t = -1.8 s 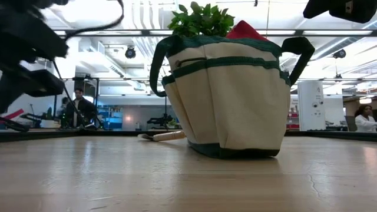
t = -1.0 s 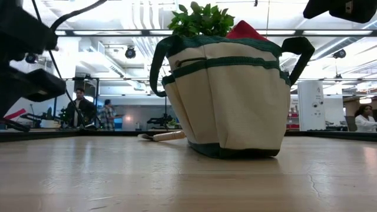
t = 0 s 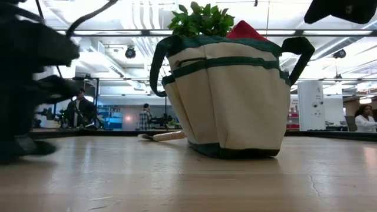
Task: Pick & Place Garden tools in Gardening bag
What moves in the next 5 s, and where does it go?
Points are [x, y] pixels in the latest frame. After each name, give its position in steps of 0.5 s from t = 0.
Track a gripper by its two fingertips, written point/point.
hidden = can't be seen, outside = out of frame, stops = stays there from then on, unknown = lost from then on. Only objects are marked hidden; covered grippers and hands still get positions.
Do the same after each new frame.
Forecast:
green-handled pruning shears: [16, 148] hidden hidden hidden [204, 5] [196, 5] [188, 6] [183, 6] [182, 5] [183, 4] [195, 4]
robot's left gripper: [24, 154]/[16, 156] [135, 2]/outside outside outside outside outside outside outside outside outside outside
robot's right gripper: [298, 43]/[298, 43] [298, 32]/[298, 32] [297, 30]/[297, 30] [297, 31]/[297, 31] [302, 35]/[302, 35] outside outside outside outside outside outside

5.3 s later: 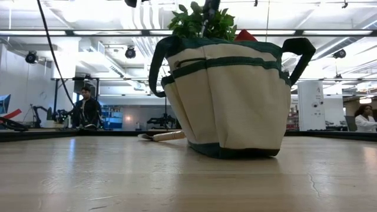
green-handled pruning shears: [212, 4] [226, 3] [240, 2] [242, 6] [239, 16] [251, 28] [256, 30] [254, 44] [248, 55] [246, 63] [250, 58]
robot's right gripper: outside outside outside outside outside [241, 3]/[238, 7] outside/[240, 4] [241, 22]/[237, 27] [228, 49]/[224, 53] [235, 52]/[230, 57] [244, 26]/[229, 49]

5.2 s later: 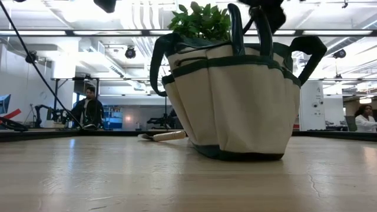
wooden-handled trowel: [162, 137] [162, 137] [162, 137] [162, 137] [162, 137] [161, 137] [159, 137] [157, 137] [155, 137] [156, 122] [157, 97]
robot's left gripper: outside [136, 15]/[133, 4] [138, 67]/[145, 60] [137, 105]/[147, 98] [133, 128]/[145, 121] [148, 134]/[159, 126] [146, 133]/[157, 126] [146, 139]/[158, 131] [154, 138]/[159, 134] [162, 129]/[162, 129] [171, 96]/[171, 96]
robot's right gripper: outside/[233, 22] outside/[277, 13] [279, 14]/[271, 28] [279, 15]/[272, 28] [280, 18]/[273, 30] [280, 18]/[273, 30] [279, 19]/[274, 30] [279, 19]/[274, 29] [279, 19]/[274, 30] [279, 20]/[274, 29] [280, 23]/[276, 32]

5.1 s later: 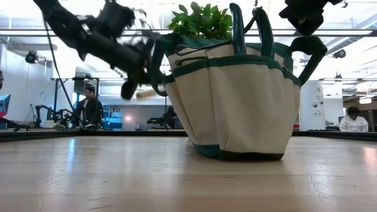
green-handled pruning shears: [253, 57] [258, 57] [259, 57] [259, 57] [259, 57] [257, 61] [246, 66] stops
wooden-handled trowel: [157, 92] [163, 19] [178, 2] [194, 0] [220, 3] [236, 11] [233, 20] stops
canvas gardening bag with green trim: [233, 96] [233, 96] [233, 96] [233, 96] [233, 96] [232, 97] [227, 100] stops
robot's left gripper: [172, 83]/[172, 82] outside outside outside outside outside outside [230, 1]/[230, 1] outside stops
robot's right gripper: [280, 24]/[276, 32] [280, 24]/[276, 31] [279, 24]/[276, 31] [278, 26]/[275, 31] [278, 25]/[275, 31] [278, 26]/[275, 31] [276, 20]/[273, 26] outside outside outside outside/[253, 3]

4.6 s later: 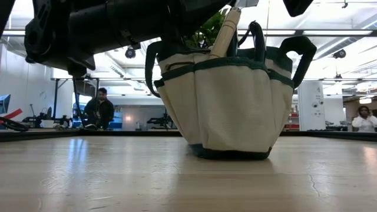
green-handled pruning shears: [245, 66] [245, 65] [245, 65] [246, 65] [246, 63] [246, 62] [246, 60] [247, 60] [248, 61] stops
wooden-handled trowel: [232, 19] [232, 18] [232, 18] [232, 19] [228, 19] [224, 19] [220, 19] [220, 28] [220, 38] [221, 47] [221, 47]
robot's right gripper: outside outside/[253, 3] outside/[236, 1] [236, 0]/[236, 0] outside outside outside [204, 23]/[204, 23] [203, 38]/[203, 38] [212, 29]/[207, 39] outside

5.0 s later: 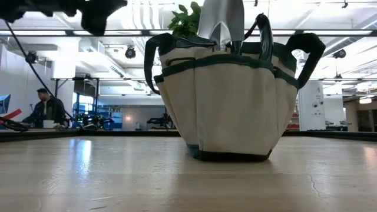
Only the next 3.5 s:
robot's left gripper: outside [111, 35]/[111, 35] [109, 72]/[108, 72] [109, 75]/[108, 74] [98, 74]/[98, 73] [96, 53]/[95, 52] [96, 57]/[96, 56] [96, 57]/[96, 56]
robot's right gripper: outside [281, 15]/[281, 15] [293, 45]/[293, 45] [298, 83]/[298, 83] [301, 53]/[301, 53] [301, 58]/[301, 58] [300, 59]/[300, 60] [299, 63]/[299, 63]

